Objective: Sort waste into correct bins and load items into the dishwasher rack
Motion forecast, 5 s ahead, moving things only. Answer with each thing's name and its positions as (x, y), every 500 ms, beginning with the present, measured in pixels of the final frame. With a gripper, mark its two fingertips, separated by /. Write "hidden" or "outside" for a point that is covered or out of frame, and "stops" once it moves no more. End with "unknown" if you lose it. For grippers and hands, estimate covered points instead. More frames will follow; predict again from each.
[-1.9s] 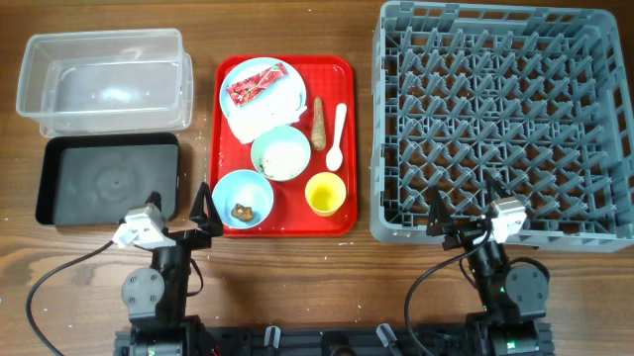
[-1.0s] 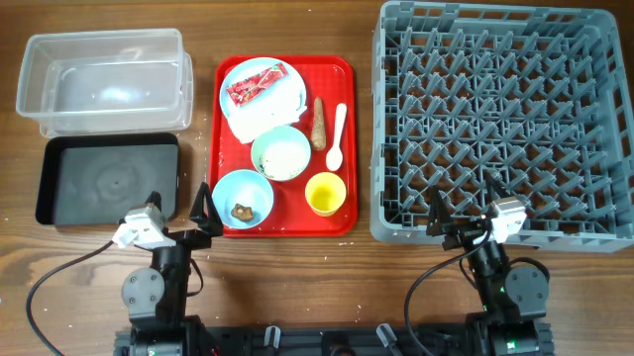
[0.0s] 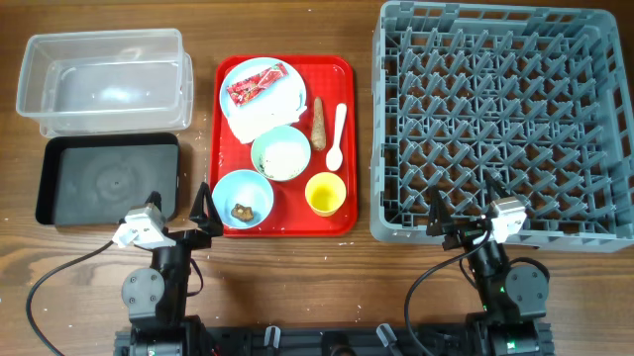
red wrapper: (257, 84) (257, 84) (257, 84) (257, 84) (257, 84) (257, 84) (260, 82) (263, 79) (187, 48) (125, 56) (97, 95)
small crumpled white tissue: (279, 99) (279, 99) (279, 99) (279, 99) (279, 99) (279, 99) (279, 99) hidden hidden hidden (130, 108)
robot's left gripper: (158, 192)/(203, 184) (158, 192)/(203, 184) (158, 190)/(204, 183) (152, 170)/(205, 169) (194, 79)/(242, 84) (249, 71)/(286, 89) (245, 83)/(278, 104) (263, 91)/(263, 91) (242, 58)/(242, 58) (112, 71)/(139, 65) (117, 63)/(165, 54)
robot's right gripper: (435, 187)/(486, 177) (435, 187)/(487, 177) (431, 189)/(482, 177) (431, 180)/(486, 160) (417, 139)/(467, 125) (399, 150)/(442, 143) (400, 150)/(443, 143) (401, 146)/(444, 139) (401, 146)/(444, 139) (401, 142)/(444, 135) (401, 140)/(444, 133)

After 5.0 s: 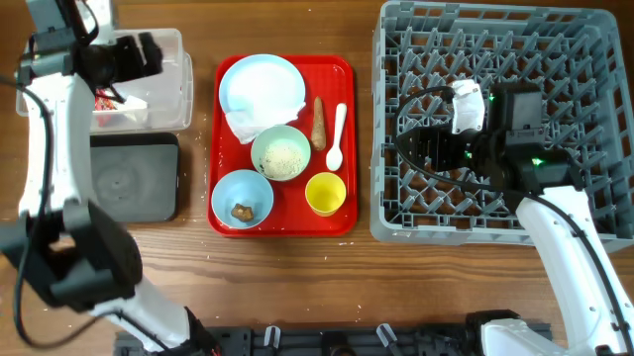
white paper napkin: (263, 120) (263, 120) (263, 120) (264, 120) (265, 121) (266, 129) (252, 92) (261, 97) hidden hidden (151, 86)
light blue plate: (263, 91) (263, 91) (263, 91) (263, 91) (263, 91) (286, 114) (267, 81) (276, 94) (276, 98) stops
mint green bowl: (280, 153) (280, 153) (280, 153) (280, 153) (280, 153) (288, 176) stops
white rice: (281, 159) (281, 159) (281, 159) (281, 159) (281, 159) (289, 182) stops
brown carrot piece: (318, 125) (318, 125) (318, 125) (318, 125) (318, 125) (334, 129) stops
robot's left gripper: (117, 63)/(165, 54) (217, 96)/(261, 86) (224, 124)/(262, 111) (229, 130)/(258, 120) (238, 130)/(253, 125) (246, 126)/(246, 126) (231, 84)/(231, 84) (241, 85)/(245, 83) (235, 68)/(235, 68) (118, 60)/(135, 47) (134, 110)/(175, 79)

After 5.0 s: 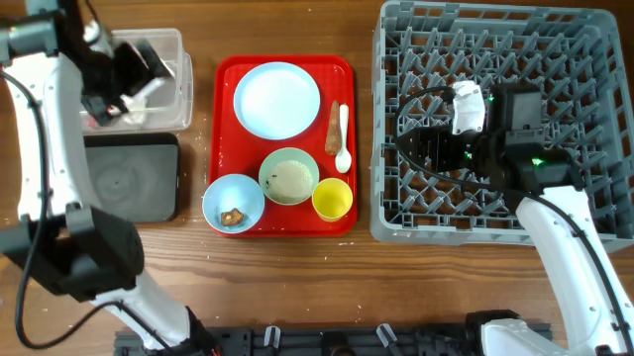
light blue bowl: (234, 204) (234, 204) (234, 204) (234, 204) (232, 204) (229, 197) (202, 184) (150, 168) (116, 151) (103, 131) (118, 84)
brown food scrap: (232, 217) (232, 217) (232, 217) hidden hidden (222, 210) (197, 193) (156, 180) hidden (122, 183) (129, 192)
robot's left gripper: (134, 110)/(175, 79) (239, 174)/(281, 166) (248, 203)/(276, 203) (258, 210)/(265, 210) (260, 207)/(261, 207) (253, 198)/(253, 198) (233, 167)/(233, 167) (153, 148)/(153, 148) (93, 137)/(93, 137) (79, 136)/(79, 136) (144, 45)/(144, 45)

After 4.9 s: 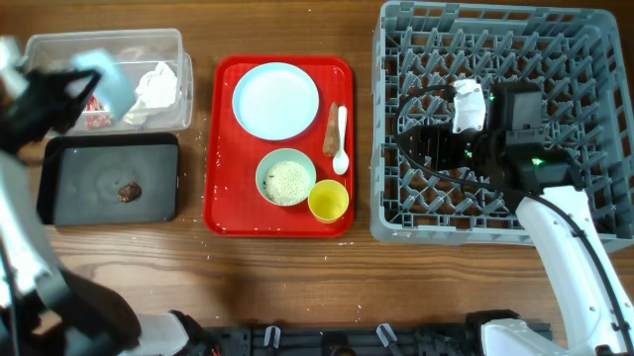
light blue bowl: (105, 83) (171, 90) (236, 97) (275, 101) stops
mint green bowl: (286, 177) (286, 177) (286, 177) (286, 177) (286, 177) (289, 173) (267, 179) (258, 181) (220, 169) (151, 145) (124, 132)
white rice: (286, 183) (286, 183) (286, 183) (286, 183) (286, 183) (289, 179) (268, 185) (260, 186) (220, 174) (148, 161) (124, 171)
robot's left gripper: (103, 70)/(103, 70) (266, 63)/(266, 63) (287, 106)/(305, 118) (253, 123)/(302, 118) (295, 158)/(339, 149) (306, 163)/(320, 160) (282, 172)/(295, 168) (289, 168)/(289, 168) (264, 157)/(265, 157) (152, 126)/(152, 126) (104, 107)/(104, 107)

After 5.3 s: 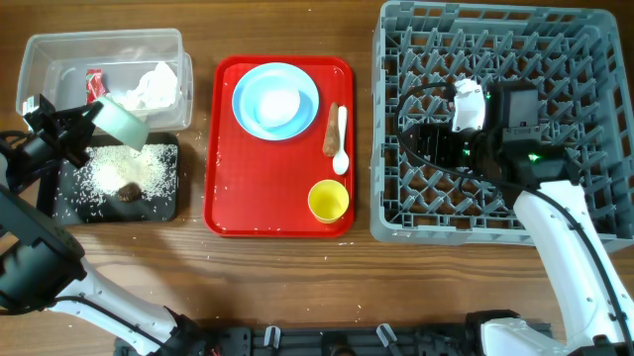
mint green bowl: (120, 123) (111, 125) (125, 128) (202, 130) (254, 159) (257, 168) stops
yellow cup: (328, 201) (328, 201) (328, 201) (328, 201) (328, 201) (328, 201) (328, 201) (330, 200) (327, 171) (314, 123) (306, 113)
robot's left gripper: (102, 105)/(102, 104) (90, 106)/(90, 106) (106, 109)/(106, 109) (239, 125)/(239, 125) (284, 158)/(284, 158) (268, 169)/(295, 172) (291, 173)/(318, 174) (301, 187)/(318, 189) (318, 193)/(319, 193) (293, 123)/(293, 123) (292, 126)/(292, 126)
robot's right gripper: (402, 138)/(445, 135) (402, 139)/(445, 136) (402, 138)/(445, 136) (402, 137)/(445, 136) (402, 137)/(445, 136) (402, 138)/(445, 137) (402, 138)/(445, 137) (402, 137)/(445, 136) (396, 136)/(438, 136) (345, 118)/(365, 91) (326, 123)/(333, 90)

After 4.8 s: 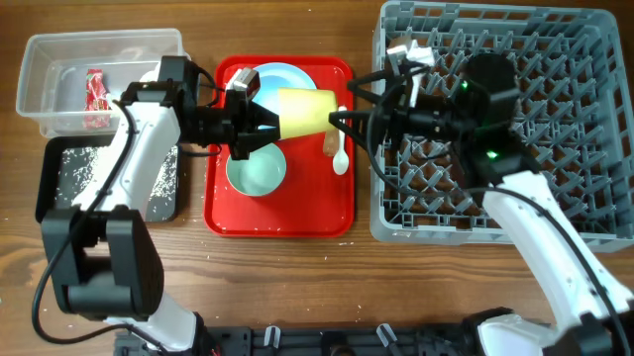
yellow cup: (307, 113) (304, 114) (300, 117) (301, 120) (314, 120) (316, 121) (317, 124) stops
robot's right gripper: (330, 117)/(346, 85) (324, 133)/(322, 100) (315, 132)/(313, 108) (317, 131)/(314, 106) (321, 141)/(315, 103) (324, 137)/(319, 103) (317, 141)/(310, 108) stops

